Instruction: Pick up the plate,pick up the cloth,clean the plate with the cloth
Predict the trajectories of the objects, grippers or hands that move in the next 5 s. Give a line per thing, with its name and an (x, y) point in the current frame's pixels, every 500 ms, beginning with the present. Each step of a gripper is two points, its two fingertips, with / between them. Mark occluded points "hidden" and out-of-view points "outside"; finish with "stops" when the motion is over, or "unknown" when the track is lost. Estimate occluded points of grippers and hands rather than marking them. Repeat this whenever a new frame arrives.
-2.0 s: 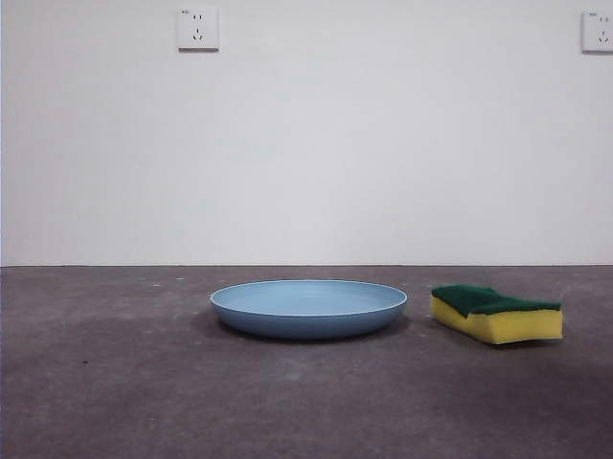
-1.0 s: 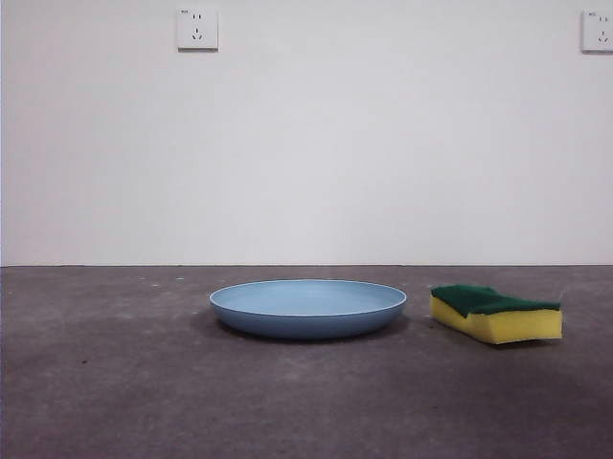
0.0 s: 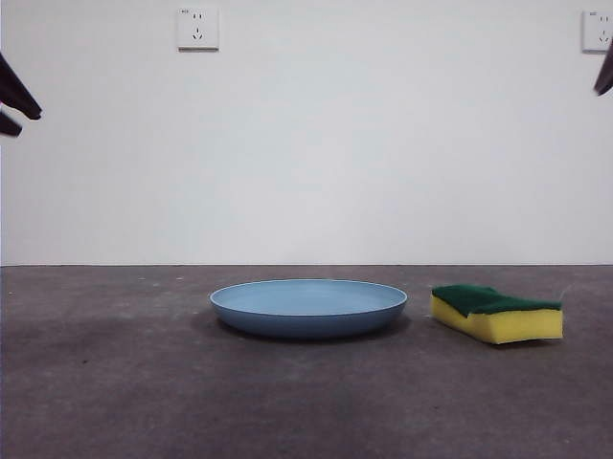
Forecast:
blue plate: (308, 308) (308, 308) (308, 308) (300, 293) (237, 190) (151, 83) (136, 77) (200, 138) (256, 146) (266, 153) (272, 148)
yellow and green sponge: (495, 314) (495, 314) (495, 314) (495, 314) (495, 314) (495, 314) (488, 318) (378, 134) (238, 125) (362, 163) (310, 140)
left gripper: (19, 132)/(39, 116) (96, 157)/(156, 120) (165, 263)/(221, 241) (199, 294)/(235, 285) (157, 167)/(173, 162) (77, 45)/(86, 40) (63, 37)/(71, 32) (127, 109)/(134, 104) (177, 104)/(185, 100) (180, 114)/(188, 109) (188, 111)/(196, 106)
right gripper: (597, 93)/(611, 110) (574, 90)/(611, 113) (574, 90)/(611, 113) (566, 100)/(606, 122) (505, 167)/(557, 179) (478, 284)/(521, 282) (478, 310)/(495, 304) (383, 121)/(394, 124) (242, 113)/(254, 119) (361, 156)/(374, 155) (315, 132)/(329, 134)

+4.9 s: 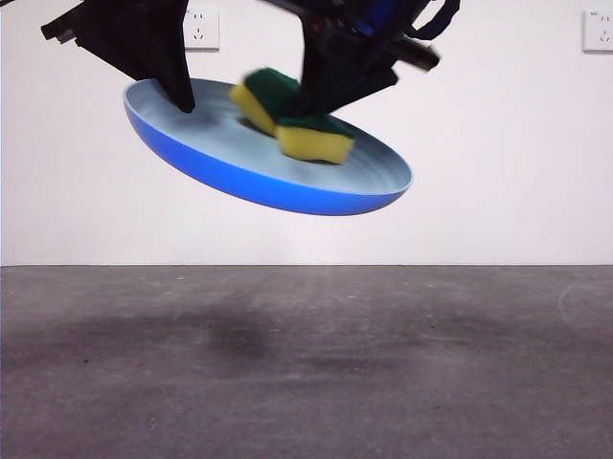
blue plate: (267, 147) (284, 152) (234, 201) (194, 254) (189, 301) (188, 307) stops
yellow and green sponge: (291, 118) (358, 191) (435, 85) (498, 2) (502, 6) (446, 95) (377, 261) (380, 295) (380, 304) stops
left gripper: (182, 115)/(190, 110) (201, 103)/(209, 99) (161, 156)/(168, 152) (126, 220)/(133, 217) (108, 278)/(138, 279) (88, 163)/(151, 159) outside outside outside outside outside
right gripper: (296, 111)/(309, 114) (362, 182)/(377, 182) outside outside outside outside (377, 243)/(394, 246) (361, 226)/(409, 236) outside (469, 0)/(498, 11) (472, 0)/(501, 20)

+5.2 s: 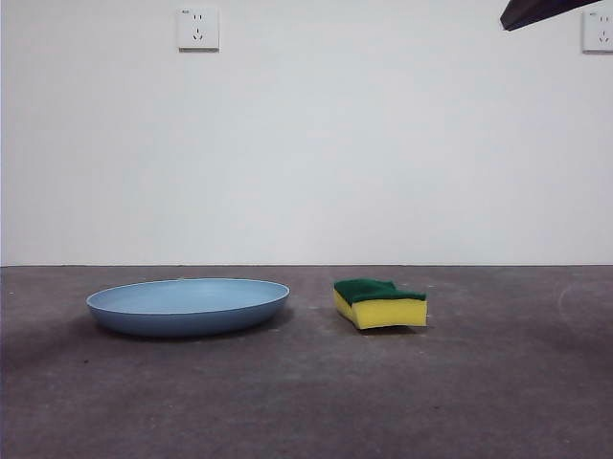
right gripper: (474, 0)/(503, 26) (474, 0)/(503, 26) (474, 0)/(503, 26) (474, 0)/(503, 26) (474, 0)/(503, 26) (474, 0)/(503, 26) (506, 0)/(534, 21) (554, 0)/(581, 6) outside outside outside

